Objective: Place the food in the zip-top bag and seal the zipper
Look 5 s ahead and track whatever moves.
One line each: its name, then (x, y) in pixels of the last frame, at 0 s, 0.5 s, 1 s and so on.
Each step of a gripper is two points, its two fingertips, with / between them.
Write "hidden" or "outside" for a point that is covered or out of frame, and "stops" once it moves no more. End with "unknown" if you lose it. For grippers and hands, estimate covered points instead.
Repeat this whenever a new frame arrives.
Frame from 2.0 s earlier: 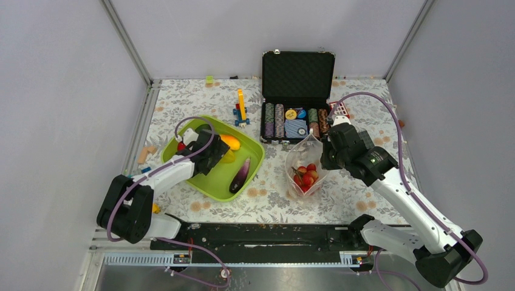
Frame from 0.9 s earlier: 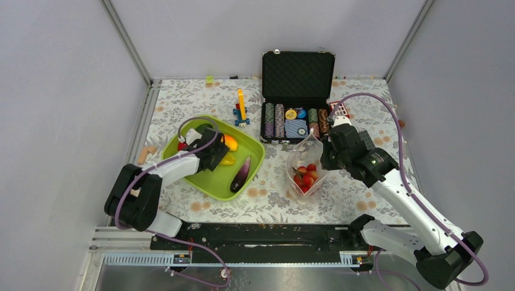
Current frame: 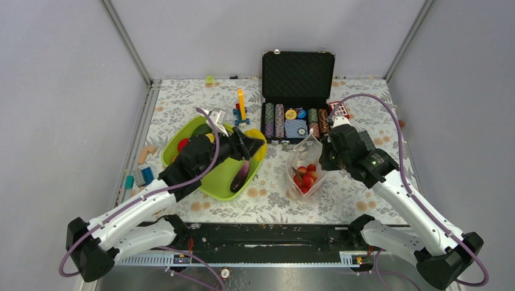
yellow starfruit: (255, 144) (290, 150) (307, 158) (300, 184) stops
robot's left gripper: (252, 137)/(263, 139) (288, 139)/(297, 148) (306, 148)/(314, 157) (306, 147)/(320, 163) (303, 145)/(318, 162) (258, 136)/(279, 143) (226, 145)/(248, 144) (215, 151)/(237, 145) (216, 155)/(236, 148) (215, 150)/(235, 143) (216, 147)/(234, 141)

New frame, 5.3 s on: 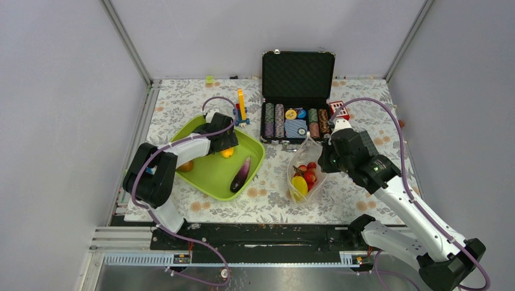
orange mango: (226, 145) (226, 140) (234, 132) (265, 138) (298, 153) (311, 162) (308, 174) (305, 186) stops
robot's left gripper: (217, 148)/(232, 142) (218, 147)/(230, 143) (227, 131)/(240, 128) (262, 134)/(272, 139) (301, 154)/(307, 165) (310, 159)/(316, 170) (306, 153)/(318, 170) (298, 148)/(313, 165) (247, 135)/(271, 139) (205, 143)/(228, 136) (198, 144)/(221, 139)

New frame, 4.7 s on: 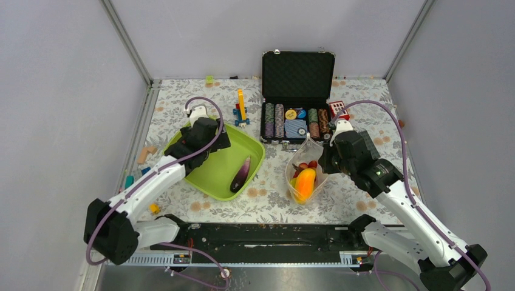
yellow pear: hidden hidden (207, 144) (208, 143) (209, 140) (214, 129) (247, 133) (295, 172) (311, 177) (307, 171) (306, 170)
robot's left gripper: (201, 144)/(224, 137) (199, 144)/(221, 139) (196, 143)/(218, 137) (200, 144)/(221, 138) (205, 144)/(220, 139) (201, 136)/(217, 130) (242, 132)/(254, 136) (300, 172)/(298, 189) (309, 171)/(309, 186) (301, 160)/(308, 180) (299, 159)/(307, 179)

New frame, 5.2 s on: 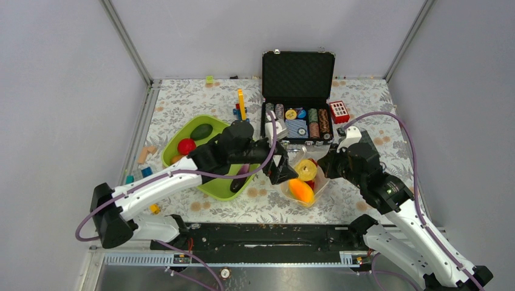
clear zip-top bag: (304, 176) (305, 176) (303, 177) (297, 177) (294, 170) (289, 170) (292, 170) (289, 169) stops
yellow starfruit: hidden hidden hidden (286, 198) (288, 192) (278, 189) stops
orange mango: (302, 191) (302, 189) (299, 189) (291, 188) (294, 184) (287, 181) (288, 180) (286, 179) stops
yellow pear: (306, 170) (306, 165) (302, 164) (292, 162) (294, 157) (287, 157) (289, 156) stops
bunch of red berries: (307, 175) (306, 177) (302, 178) (291, 180) (296, 175) (288, 173) (289, 172) stops
robot's left gripper: (287, 153)/(298, 174) (278, 162)/(294, 176) (289, 177)/(289, 177) (280, 162)/(281, 162) (285, 158)/(285, 158) (279, 156)/(279, 157) (268, 153)/(268, 153) (242, 142)/(266, 145) (192, 141)/(213, 130) (174, 148)/(194, 136) (175, 147)/(196, 137)
robot's right gripper: (318, 161)/(318, 161) (318, 161)/(318, 161) (316, 162)/(316, 162) (315, 168)/(315, 168) (304, 166)/(305, 166) (308, 165)/(317, 165) (322, 163)/(322, 163) (313, 164)/(313, 164) (307, 161)/(307, 161) stops

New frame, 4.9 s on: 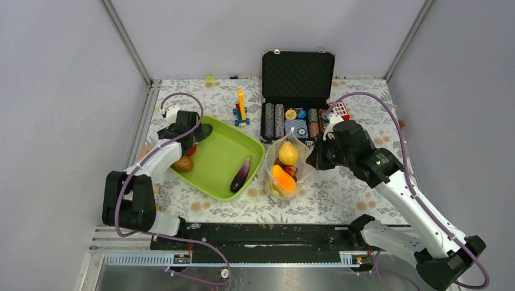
red apple: (188, 148) (189, 148) (195, 145) (201, 140) (222, 133) (261, 142) (282, 166) (295, 176) (295, 166) stops
robot's left gripper: (174, 147)/(195, 137) (179, 149)/(198, 140) (186, 148)/(202, 141) (191, 141)/(206, 133) (213, 131)/(228, 126) (268, 136)/(277, 145) (286, 151)/(294, 164) (284, 146)/(296, 162) (267, 138)/(285, 152) (223, 140)/(246, 137) (179, 159)/(198, 144)

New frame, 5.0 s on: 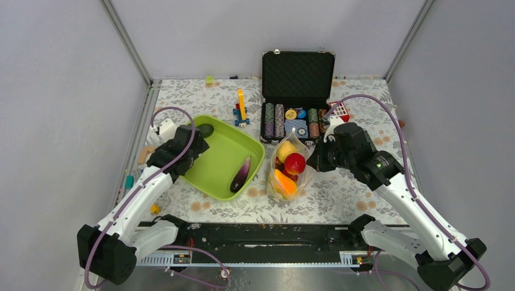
brown potato: hidden (183, 161) (184, 161) (188, 161) (192, 158) (196, 153) (237, 138) (282, 152) (294, 157) (293, 181) (293, 184)
robot's left gripper: (180, 159)/(200, 144) (172, 155)/(189, 138) (173, 160)/(189, 144) (179, 164)/(195, 149) (186, 161)/(196, 152) (190, 154)/(201, 145) (231, 130)/(242, 128) (283, 143)/(291, 150) (294, 147)/(308, 159) (293, 147)/(308, 160) (266, 134)/(288, 141)

